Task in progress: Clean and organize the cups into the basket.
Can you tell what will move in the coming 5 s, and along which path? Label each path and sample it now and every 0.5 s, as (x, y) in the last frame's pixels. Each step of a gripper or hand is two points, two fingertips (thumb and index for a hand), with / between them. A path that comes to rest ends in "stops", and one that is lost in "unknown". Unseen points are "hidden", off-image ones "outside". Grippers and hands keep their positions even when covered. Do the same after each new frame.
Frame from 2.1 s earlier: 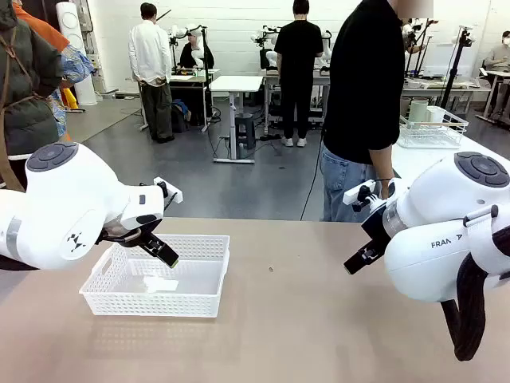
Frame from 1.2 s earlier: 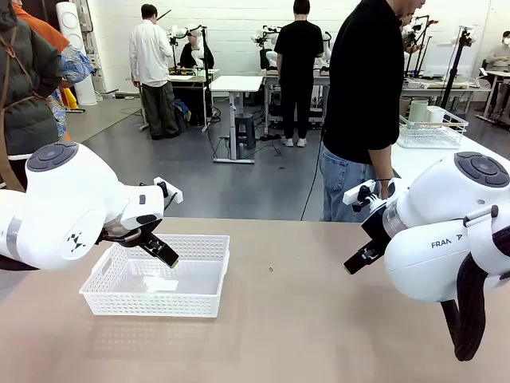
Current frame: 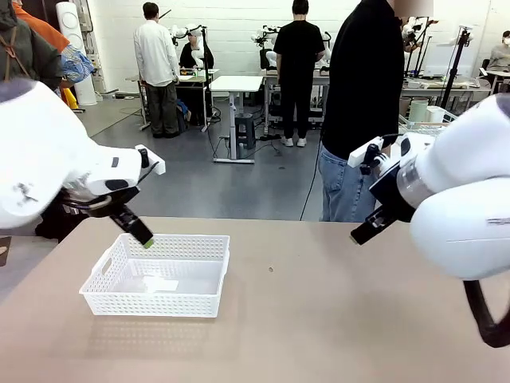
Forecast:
green cup: (418, 113) (418, 113) (418, 113) (421, 104) (425, 94) (430, 97) (435, 94) (432, 96) (429, 97) (426, 99) (425, 96)
blue towel: hidden hidden hidden hidden (449, 98) (447, 109) (445, 118) (441, 117) (437, 116) stops
hand on the left: outside (450, 156)/(457, 167) (450, 161)/(457, 171) (443, 120)/(452, 128) (437, 79)/(448, 86) (440, 82)/(450, 89) (437, 90)/(444, 97) (439, 86)/(444, 93) (441, 83)/(445, 90) (443, 79)/(445, 87) (453, 82)/(462, 85)
hand on the right: outside (422, 111)/(430, 105) outside outside (437, 93)/(451, 97) outside (426, 87)/(437, 85) outside outside outside outside
robot's left gripper: (151, 243)/(126, 222) (88, 268)/(71, 235) (80, 265)/(62, 232) (76, 240)/(63, 234) (28, 195)/(29, 228) outside outside outside stops
robot's right gripper: (381, 217)/(353, 238) (433, 240)/(411, 277) (450, 244)/(428, 285) (455, 254)/(441, 267) (478, 248)/(487, 223) outside outside outside stops

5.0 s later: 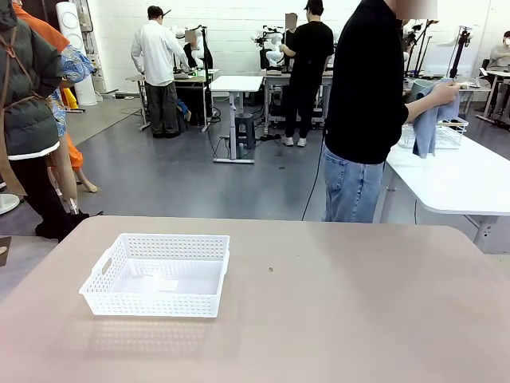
green cup: (425, 96) (426, 114) (465, 179) (423, 245) (406, 271) stops
blue towel: (433, 114) (446, 122) (431, 135) (427, 136) (424, 132) (417, 121) (403, 116) (409, 115) (418, 113) (421, 117) (425, 122)
hand on the left: (453, 82)/(462, 85) (440, 88)/(454, 97) (481, 152)/(472, 172) (452, 224)/(427, 235) (457, 226)/(420, 229) (445, 128)/(448, 140) (408, 97)/(416, 106) (414, 96)/(425, 108) (430, 95)/(445, 109) (434, 93)/(444, 106) (438, 92)/(443, 102)
hand on the right: outside (430, 89)/(442, 91) (429, 110)/(441, 109) (427, 111)/(438, 112) (422, 108)/(433, 109) (414, 96)/(423, 94) (403, 91)/(411, 89) (407, 91)/(416, 89) (413, 91)/(423, 88) stops
robot's left gripper: outside outside outside outside outside outside (41, 204)/(3, 224) (90, 232)/(49, 247) (122, 237)/(82, 246) stops

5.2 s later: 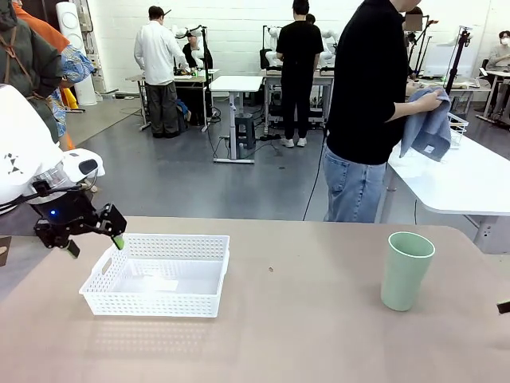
blue towel: (426, 124) (431, 117) (435, 111) (438, 106) (436, 109) (434, 113) (433, 114) (433, 113) (438, 115) (439, 116) (435, 114)
hand on the left: (439, 91)/(442, 101) (435, 87)/(441, 97) (431, 83)/(439, 94) (427, 80)/(437, 91) (427, 83)/(435, 93) (426, 87)/(433, 95) (426, 87)/(433, 94) (427, 86)/(434, 93) (430, 85)/(437, 93) (431, 84)/(438, 94) (426, 84)/(434, 94)
robot's left gripper: (119, 248)/(79, 256) (111, 260)/(68, 265) (109, 260)/(66, 265) (109, 260)/(66, 265) (104, 267)/(61, 269) (89, 272)/(45, 273) (92, 280)/(50, 282) (101, 289)/(60, 290) (109, 296)/(69, 295) stops
robot's right gripper: (500, 310)/outside (461, 289)/(482, 319) (442, 277)/(457, 302) (442, 277)/(456, 302) (438, 268)/(449, 293) (423, 266)/(435, 292) (422, 268)/(434, 294) (413, 272)/(425, 297) (400, 277)/(412, 302) (391, 271)/(401, 295) (384, 270)/(394, 294)

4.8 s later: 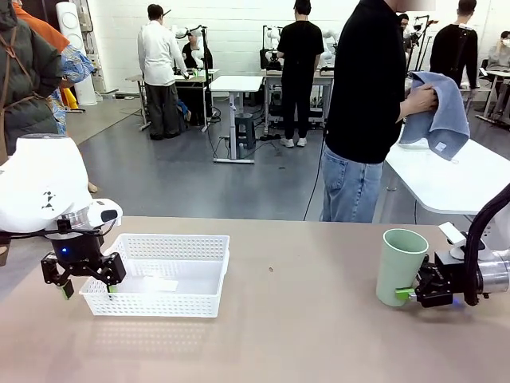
white plastic basket: (157, 275) (157, 275) (157, 275) (158, 276) (161, 277) (163, 276) (180, 275) (214, 273) (243, 270) (254, 269) (254, 269)
green cup: (401, 267) (400, 267) (398, 267) (398, 267) (398, 267) (399, 267) (416, 248) (450, 200) (468, 173) (467, 173) (429, 184)
blue towel: (437, 115) (431, 113) (419, 113) (419, 114) (426, 117) (430, 120) stops
hand on the left: (430, 85)/(437, 94) (422, 83)/(429, 93) (410, 85)/(417, 93) (412, 86)/(418, 94) (421, 89)/(426, 97) (426, 90)/(431, 99) (429, 90)/(434, 99) stops
hand on the right: (410, 93)/(418, 88) (406, 90)/(414, 85) (398, 90)/(406, 84) (398, 91)/(406, 86) (404, 92)/(413, 87) (408, 94)/(417, 89) (410, 95)/(419, 90) stops
robot's left gripper: (111, 298)/(72, 297) (112, 300)/(73, 298) (103, 304)/(87, 304) (96, 305)/(95, 305) (97, 308)/(94, 308) (97, 307)/(95, 307) (113, 304)/(111, 304) (148, 299)/(146, 299) (182, 298)/(180, 298) (192, 296)/(190, 296) (192, 296)/(190, 296)
robot's right gripper: (386, 270)/(395, 294) (381, 270)/(391, 294) (378, 275)/(384, 289) (376, 275)/(382, 289) (377, 278)/(381, 287) (377, 279)/(381, 287) (386, 262)/(396, 284) (421, 204)/(432, 227) (433, 184)/(445, 204) (431, 185)/(443, 206) (419, 188)/(429, 209)

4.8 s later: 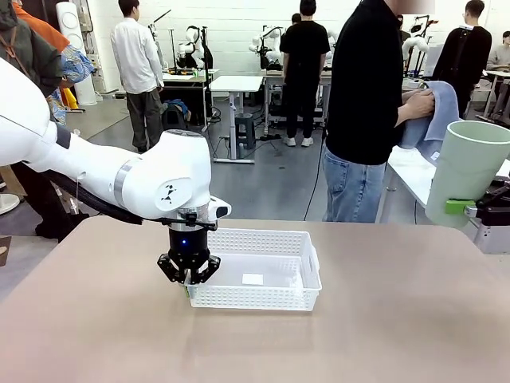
green cup: (467, 173) (371, 201) (313, 222) (311, 233) (309, 244) (298, 250) (281, 253) (270, 259) (273, 265) (276, 269) (277, 273)
blue towel: (431, 121) hidden hidden hidden (433, 108) hidden hidden hidden hidden hidden hidden
robot's right gripper: (431, 185)/(443, 206) (357, 199)/(360, 220) (325, 246)/(327, 268) (317, 254)/(321, 275) (318, 254)/(322, 276) (314, 253)/(318, 275) (292, 255)/(297, 277) (276, 267)/(280, 288) (284, 271)/(287, 291) (287, 275)/(289, 294) (286, 276)/(288, 297)

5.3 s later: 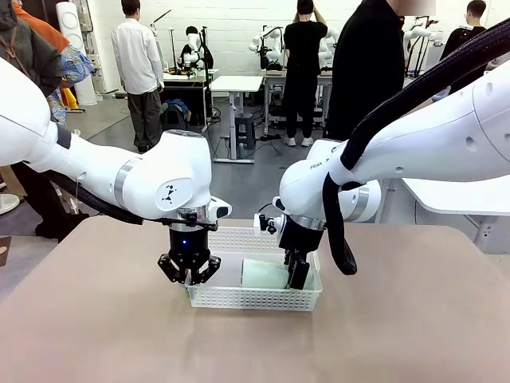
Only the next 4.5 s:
brown cup: hidden hidden hidden hidden (415, 99) (422, 104) (425, 106) (428, 117) (419, 180) (391, 263)
blue towel: (437, 116) (437, 116) hidden hidden hidden (420, 127) (425, 126) (428, 129) (425, 137) (425, 138)
hand on the left: outside outside outside (426, 91)/(436, 99) (432, 89)/(440, 98) (438, 81)/(446, 99) (437, 87)/(453, 98) (436, 98)/(457, 107) (430, 154)/(435, 168) (409, 226)/(391, 242)
hand on the right: outside outside outside outside outside outside outside (420, 100)/(432, 97) (427, 111)/(438, 115) (427, 113)/(437, 119)
robot's right gripper: (285, 275)/(287, 297) (284, 269)/(285, 292) (297, 204)/(294, 228) (359, 207)/(356, 234) (360, 206)/(357, 233) (407, 194)/(417, 217) (444, 208)/(461, 235) (477, 206)/(489, 233) (473, 208)/(485, 235) (473, 208)/(486, 235)

